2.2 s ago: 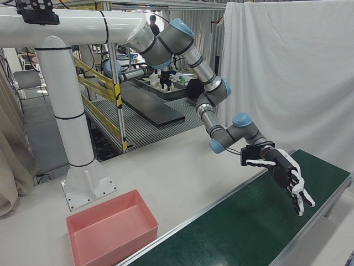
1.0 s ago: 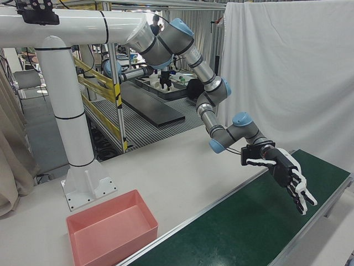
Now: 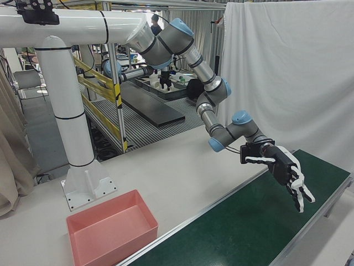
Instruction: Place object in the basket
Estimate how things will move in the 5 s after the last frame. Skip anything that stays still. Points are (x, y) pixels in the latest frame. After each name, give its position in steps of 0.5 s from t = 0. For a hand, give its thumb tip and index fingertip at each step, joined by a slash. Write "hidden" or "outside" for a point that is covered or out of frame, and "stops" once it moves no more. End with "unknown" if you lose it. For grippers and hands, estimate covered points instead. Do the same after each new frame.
five-fingered robot hand: (246, 159)/(293, 187) (246, 159)/(293, 186) (247, 162)/(292, 188) (247, 166)/(292, 190) (247, 168)/(291, 191) stops

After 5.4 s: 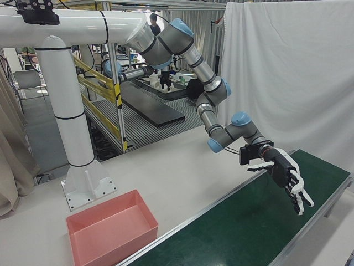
clear plastic bottle with red cap: hidden hidden (134, 264) (149, 262) (164, 260) (176, 256) (187, 252) (198, 247) (208, 241) (214, 232) (217, 222)
five-fingered robot hand: (247, 170)/(293, 192) (247, 169)/(292, 192) (245, 169)/(290, 193) (237, 174)/(283, 201) (228, 179)/(277, 210) (221, 187)/(268, 220) (213, 196)/(257, 231) (206, 206)/(246, 242) (199, 210)/(238, 248) (198, 211)/(233, 244) (201, 211)/(228, 233)

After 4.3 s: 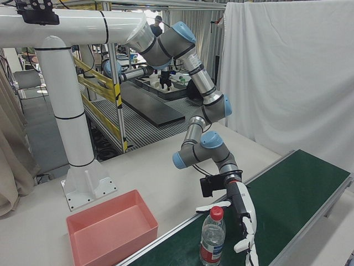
clear plastic bottle with red cap: (212, 238) (215, 227) (218, 216) (217, 204) (197, 188) (174, 176) (151, 165) (128, 154) (130, 175) (131, 196) (132, 213)
five-fingered robot hand: (196, 211)/(235, 250) (199, 211)/(230, 238) (203, 211)/(225, 227) (201, 208)/(217, 215) (171, 187)/(194, 202) (150, 172)/(170, 188) (129, 156)/(146, 174) (109, 141)/(122, 160) (112, 133)/(121, 161) (115, 124)/(119, 161) (118, 117)/(118, 161)

